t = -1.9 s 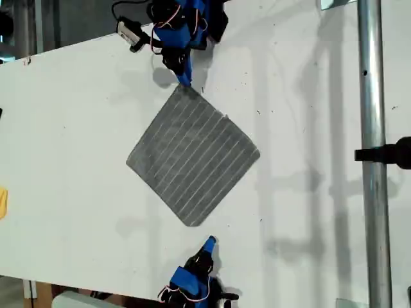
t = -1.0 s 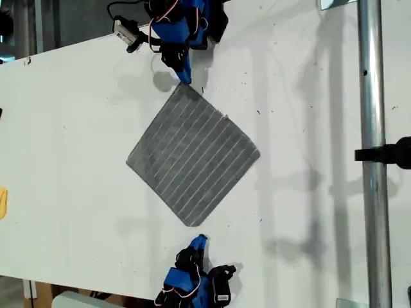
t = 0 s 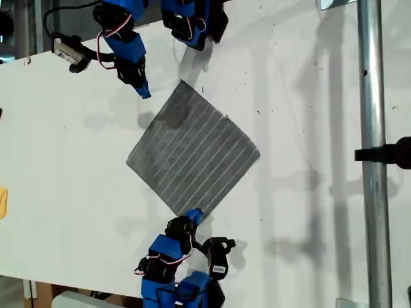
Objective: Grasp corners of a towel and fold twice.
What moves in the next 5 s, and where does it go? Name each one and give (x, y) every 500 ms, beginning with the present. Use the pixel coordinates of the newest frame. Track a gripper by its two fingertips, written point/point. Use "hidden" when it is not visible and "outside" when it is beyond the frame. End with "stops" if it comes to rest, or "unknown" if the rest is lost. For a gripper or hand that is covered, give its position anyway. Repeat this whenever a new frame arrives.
grey striped towel: (192, 155) (192, 155) (192, 155) (192, 155) (196, 157) (198, 171) (197, 173) stops
robot's left gripper: (198, 210)/(198, 209) (207, 195)/(207, 195) (216, 184)/(216, 184) (216, 182)/(216, 182) (216, 196)/(216, 196) (210, 218)/(210, 218) (208, 221)/(208, 221) (195, 231)/(195, 231) (191, 233)/(191, 233) stops
robot's right gripper: (144, 97)/(144, 97) (145, 108)/(145, 108) (155, 119)/(155, 119) (163, 122)/(163, 122) (176, 115)/(176, 115) (206, 118)/(206, 118) (209, 121)/(209, 121) (174, 114)/(174, 114) (168, 107)/(168, 107) (177, 99)/(162, 87) (197, 99)/(180, 87)

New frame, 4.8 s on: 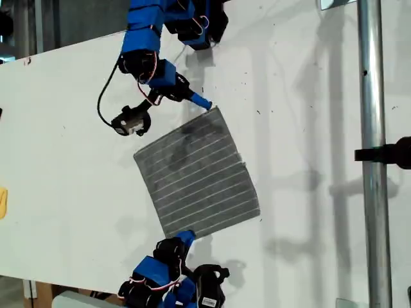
robot's left gripper: (192, 233)/(192, 233) (193, 232)/(193, 232) (197, 232)/(197, 232) (197, 232)/(197, 232) (198, 232)/(198, 232) (198, 234)/(198, 234) (199, 235)/(199, 235) (200, 232)/(200, 232) (204, 218)/(211, 204) (222, 209)/(233, 194) (239, 206)/(247, 191)
robot's right gripper: (186, 94)/(168, 82) (204, 106)/(188, 95) (207, 112)/(194, 103) (201, 114)/(187, 104) (197, 113)/(182, 104) (206, 119)/(191, 110) (207, 122)/(200, 118) (208, 125)/(207, 124) stops

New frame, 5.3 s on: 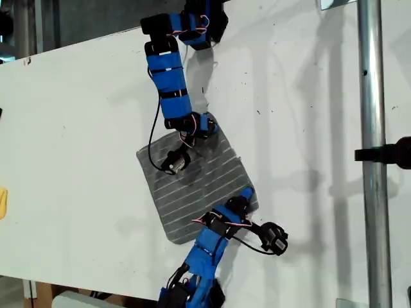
grey striped towel: (196, 177) (195, 178) (196, 178) (208, 177) (203, 177) (187, 177) (180, 177) (183, 178) (183, 176) stops
robot's left gripper: (245, 207)/(252, 192) (251, 206)/(251, 206) (247, 208)/(248, 208) (255, 219)/(256, 219) (218, 221)/(218, 220) (171, 224)/(172, 224) (182, 223)/(182, 223) (197, 225)/(197, 224) (199, 230)/(200, 223) (195, 247)/(193, 235) (202, 242)/(202, 242)
robot's right gripper: (209, 126)/(209, 126) (210, 126)/(210, 126) (215, 124)/(215, 124) (242, 122)/(242, 121) (202, 134)/(202, 134) (152, 142)/(152, 142) (168, 138)/(168, 138) (180, 136)/(180, 135) (177, 131)/(176, 130) (166, 111)/(158, 94) (157, 81)/(158, 67)

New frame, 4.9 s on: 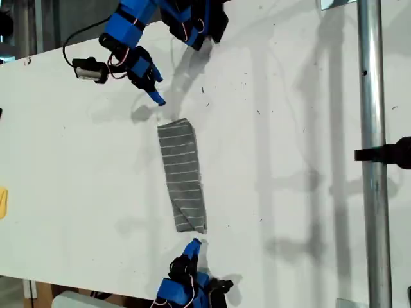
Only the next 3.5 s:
grey striped towel: (182, 175) (182, 175) (182, 175) (183, 177) (184, 173) (189, 131) (193, 119) (196, 129)
robot's left gripper: (198, 242)/(197, 241) (220, 247)/(220, 247) stops
robot's right gripper: (159, 84)/(158, 66) (164, 79)/(167, 60) (162, 101)/(159, 77) (172, 123)/(166, 101) (173, 142)/(172, 139) (179, 94)/(178, 93) (183, 111)/(183, 111) (175, 147)/(171, 126)

